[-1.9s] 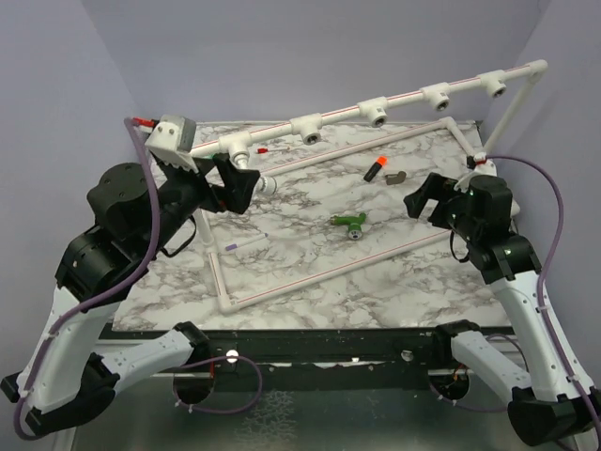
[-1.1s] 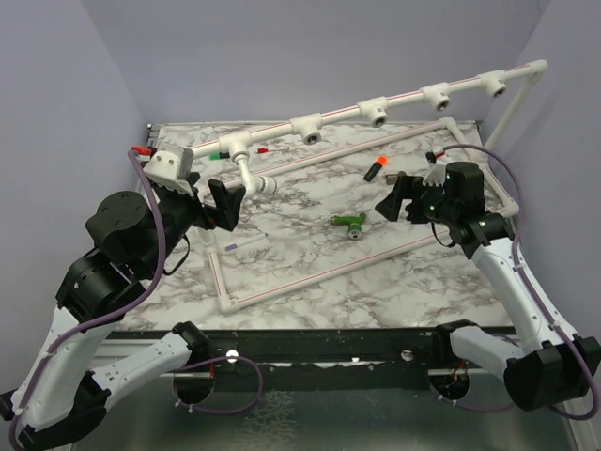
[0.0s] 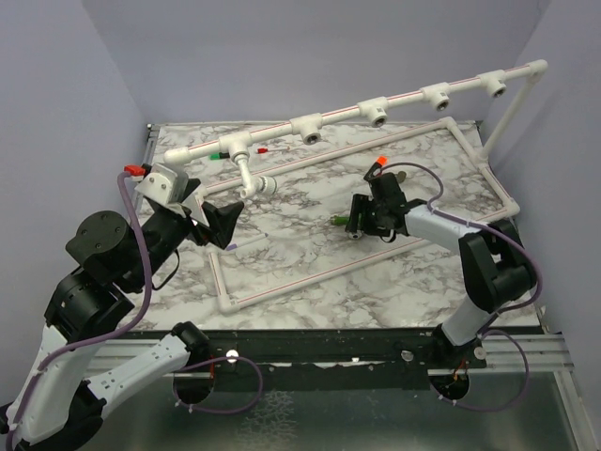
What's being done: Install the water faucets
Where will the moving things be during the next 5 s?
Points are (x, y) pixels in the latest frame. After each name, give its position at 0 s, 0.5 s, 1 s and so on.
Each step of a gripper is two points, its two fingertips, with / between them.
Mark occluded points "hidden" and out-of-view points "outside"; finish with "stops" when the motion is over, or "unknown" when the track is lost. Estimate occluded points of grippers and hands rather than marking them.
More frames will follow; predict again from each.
green faucet with chrome knob: (350, 225) (350, 225) (350, 225) (348, 220) (338, 226) (313, 241) (288, 257) (281, 263) (281, 264) (283, 263) (286, 261)
robot's left gripper: (203, 179)/(244, 201) (203, 180)/(244, 203) (201, 184)/(241, 206) (202, 199)/(240, 216) (219, 237)/(248, 246) (239, 269)/(262, 266) (258, 282)/(275, 273) (264, 280)/(274, 273) (270, 277)/(273, 274) stops
robot's right gripper: (348, 229)/(368, 232) (346, 227)/(363, 229) (347, 230)/(358, 232) (347, 227)/(358, 228) (341, 233)/(352, 232) (317, 255)/(326, 252) (288, 271)/(297, 265) (285, 277)/(294, 270) (283, 280)/(292, 273) (284, 281)/(295, 270) (300, 280)/(313, 251)

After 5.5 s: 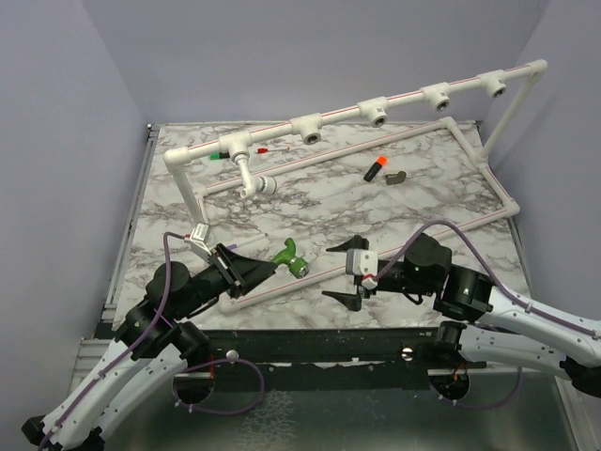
green faucet with chrome knob: (288, 259) (292, 269) (294, 276) (296, 281) (299, 283) (304, 281) (303, 273) (306, 269) (312, 268) (311, 259) (311, 254)
robot's left gripper: (275, 268)/(277, 265) (277, 278)/(277, 275) (279, 283)/(279, 280) (280, 286)/(280, 283) (284, 288)/(283, 284) (282, 289)/(284, 278) (268, 271)/(278, 271) (270, 259)/(288, 267) (276, 255)/(296, 267) (289, 252)/(306, 266) (295, 252)/(309, 265)
robot's right gripper: (322, 290)/(325, 251) (309, 267)/(312, 239) (300, 272)/(300, 250) (293, 276)/(291, 265) (293, 269)/(292, 264) (301, 265)/(301, 259) (308, 270)/(308, 262) (312, 282)/(313, 275) (316, 282)/(317, 275) (311, 277)/(309, 272) (312, 274)/(310, 270)

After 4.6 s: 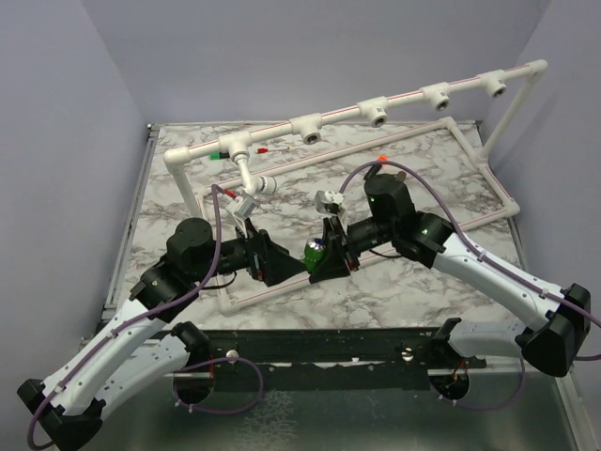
green faucet with chrome knob: (310, 256) (311, 253) (312, 255) (313, 257) (314, 258) (316, 261) (316, 262) (307, 251) (305, 241) stops
robot's left gripper: (291, 252)/(307, 266) (296, 252)/(309, 265) (298, 254)/(307, 262) (299, 255)/(306, 262) (301, 257)/(305, 262) (303, 259)/(306, 262) (302, 260)/(305, 263) (294, 251)/(297, 253) (292, 243)/(295, 244) stops
robot's right gripper: (310, 277)/(308, 272) (312, 274)/(311, 270) (314, 278)/(313, 274) (314, 278)/(313, 274) (314, 279)/(313, 275) (317, 282)/(315, 276) (322, 281)/(320, 266) (317, 259)/(317, 249) (312, 254)/(311, 245) (309, 250)/(309, 245) (309, 247)/(309, 247)

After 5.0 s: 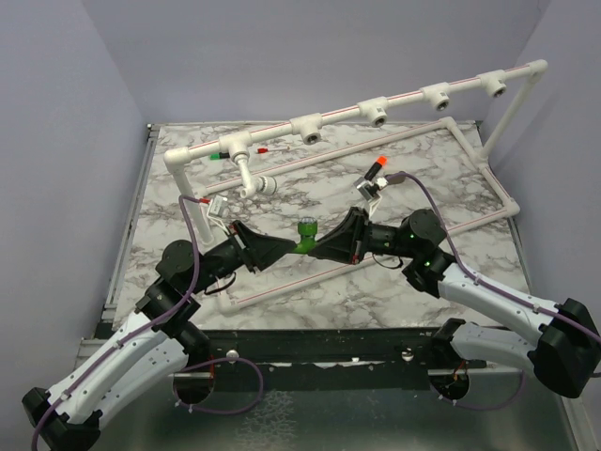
green faucet with chrome knob: (307, 241) (309, 241) (319, 225) (345, 195) (356, 177) (355, 162) (351, 160) (338, 159) (333, 158) (330, 161) (326, 159)
robot's left gripper: (293, 241)/(296, 242) (292, 240)/(297, 242) (284, 233)/(298, 238) (292, 174)/(313, 188) (281, 102)/(317, 114) (231, 82)/(269, 83) (213, 89)/(252, 86) (215, 107)/(251, 105) stops
robot's right gripper: (309, 247)/(309, 247) (311, 248)/(311, 246) (326, 234)/(327, 230) (351, 207)/(354, 204) (362, 187)/(367, 184) (360, 174)/(364, 171) (343, 180)/(348, 176) (341, 172)/(347, 168) (333, 168)/(339, 165) (330, 173)/(336, 171) (326, 172)/(332, 170)

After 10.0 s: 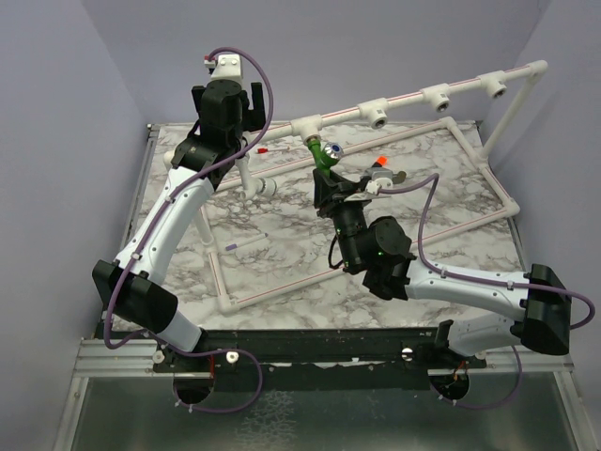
robot's right gripper: (317, 169)/(324, 169) (315, 168)/(321, 170) (317, 169)/(323, 170) (317, 169)/(322, 172) (317, 167)/(322, 170) (315, 161)/(327, 166) (313, 160)/(326, 165) (316, 156)/(323, 158) (315, 156)/(319, 161) (316, 156)/(316, 163) (311, 157)/(310, 177)

